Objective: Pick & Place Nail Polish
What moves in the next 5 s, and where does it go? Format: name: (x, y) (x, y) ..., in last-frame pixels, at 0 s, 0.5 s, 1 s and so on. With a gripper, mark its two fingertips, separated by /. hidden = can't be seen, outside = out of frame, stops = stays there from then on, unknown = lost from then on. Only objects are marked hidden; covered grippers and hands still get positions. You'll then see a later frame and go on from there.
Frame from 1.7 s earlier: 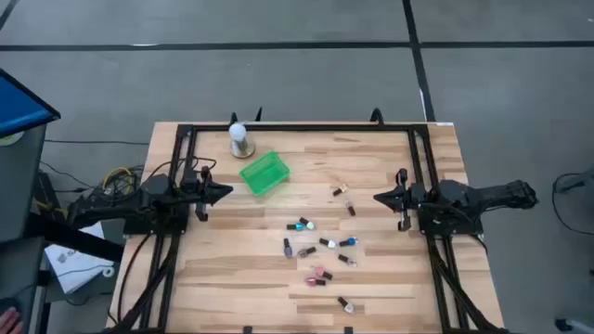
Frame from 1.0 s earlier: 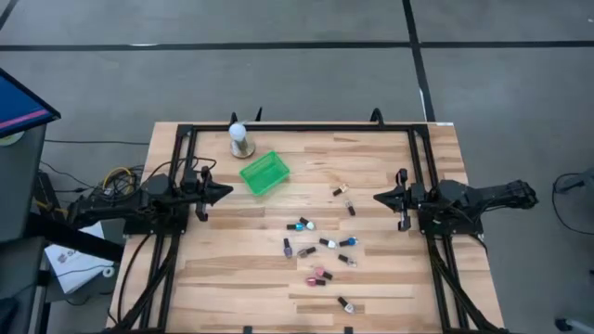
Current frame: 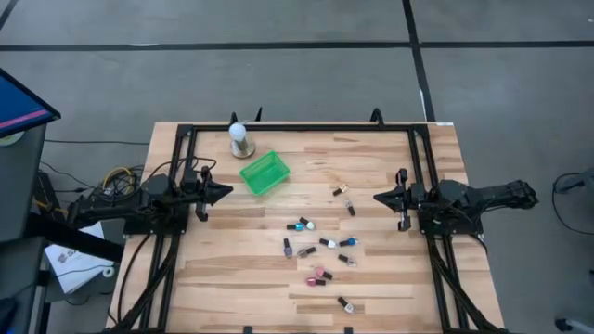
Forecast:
robot's left gripper: (231, 188)/(231, 188) (230, 185)/(230, 185) (210, 171)/(210, 171) (261, 201)/(261, 201) (285, 238)/(285, 238) (280, 234)/(280, 237) (287, 215)/(290, 233) (298, 241)/(293, 260) (297, 250)/(288, 267) (292, 244)/(285, 261) (288, 247)/(283, 259)

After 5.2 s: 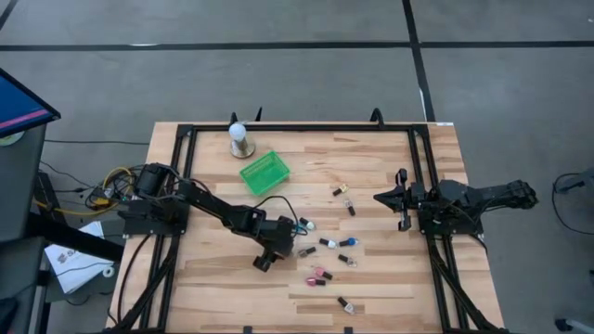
purple nail polish bottle: hidden (291, 250) (291, 232) hidden hidden hidden hidden hidden (266, 179) stops
robot's left gripper: (288, 248)/(284, 258) (288, 250)/(286, 255) (292, 239)/(291, 246) (277, 164)/(281, 170) (259, 167)/(263, 170) (257, 172)/(261, 175) (259, 178)/(264, 181) (260, 179)/(266, 184) (265, 176)/(274, 184) (245, 150)/(249, 158) (210, 140)/(210, 145)
robot's right gripper: (373, 196)/(373, 196) (373, 196)/(373, 196) (373, 196)/(373, 196) (373, 196)/(373, 196) (373, 196)/(373, 196) (373, 195)/(373, 195) (373, 195)/(373, 195) (373, 195)/(373, 195) (378, 187)/(378, 187) (410, 150)/(410, 150) (397, 135)/(397, 135)

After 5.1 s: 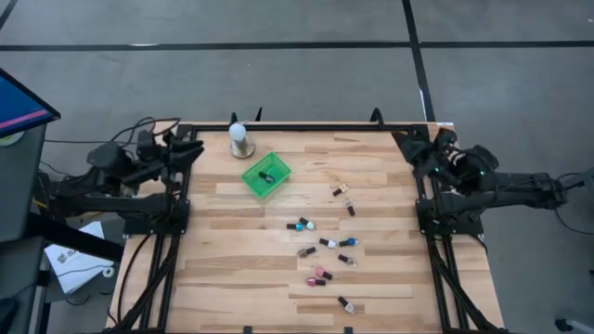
robot's left gripper: (205, 140)/(205, 144) (198, 155)/(198, 155) (213, 168)/(213, 168) (230, 178)/(230, 178) (232, 179)/(232, 179) (233, 180)/(233, 180) (234, 180)/(234, 180) (234, 180)/(234, 180) (235, 181)/(235, 181) (234, 181)/(234, 181) (228, 175)/(228, 175)
robot's right gripper: (391, 131)/(391, 131) (358, 141)/(360, 139) (337, 171)/(340, 157) (339, 185)/(337, 173) (339, 198)/(335, 187) (339, 195)/(338, 193) (325, 183)/(325, 181) (275, 164)/(275, 161) (264, 173)/(264, 170) (261, 178)/(260, 175) (256, 176)/(256, 173)

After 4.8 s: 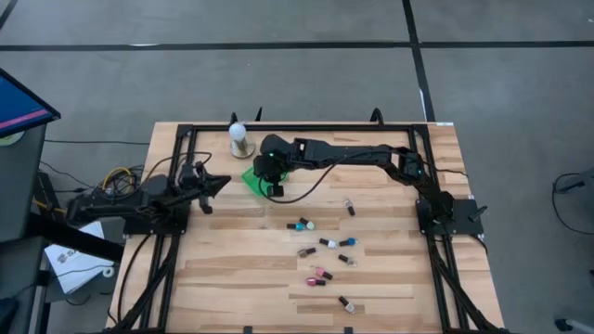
robot's left gripper: (230, 177)/(230, 177) (229, 176)/(229, 176) (229, 176)/(229, 176) (231, 179)/(231, 179) (233, 195)/(233, 195) (234, 202)/(234, 202) (234, 198)/(234, 198) stops
robot's right gripper: (257, 175)/(257, 172) (255, 174)/(255, 171) (256, 169)/(256, 165) (256, 167)/(256, 162) (256, 167)/(256, 162) (256, 167)/(257, 162) (259, 164)/(259, 159) (273, 165)/(274, 160) (294, 178)/(295, 175) (346, 183)/(346, 183) (355, 207)/(360, 201)

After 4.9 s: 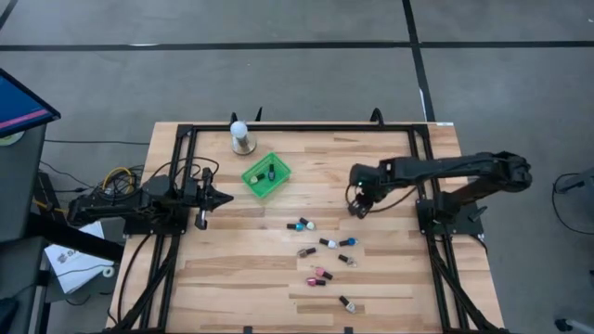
clear glitter nail polish bottle: (350, 208) hidden hidden hidden (296, 174) (287, 168) (274, 160) (262, 162) hidden hidden hidden
robot's right gripper: (358, 204)/(361, 200) (345, 215)/(354, 206) (347, 217)/(351, 213) (345, 215)/(346, 214) (311, 192)/(313, 191) (285, 176)/(286, 175) (276, 172)/(277, 171) (264, 169)/(265, 167) (262, 177)/(263, 175) stops

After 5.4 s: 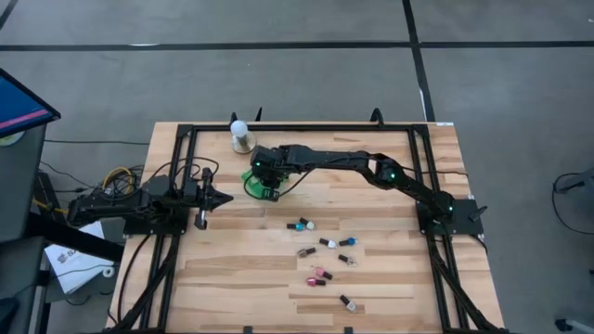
dark blue nail polish bottle: (348, 242) (348, 242) (348, 242) (348, 242) (348, 242) (348, 242) hidden hidden (343, 223) (321, 198) (303, 177)
robot's right gripper: (266, 181)/(267, 179) (267, 184)/(268, 179) (270, 179)/(274, 167) (311, 189)/(313, 174) (341, 230)/(343, 215) (350, 251)/(350, 236) (350, 251)/(350, 239) (351, 247)/(351, 241) (350, 233)/(350, 227) (319, 205)/(321, 200) (301, 178)/(301, 174)

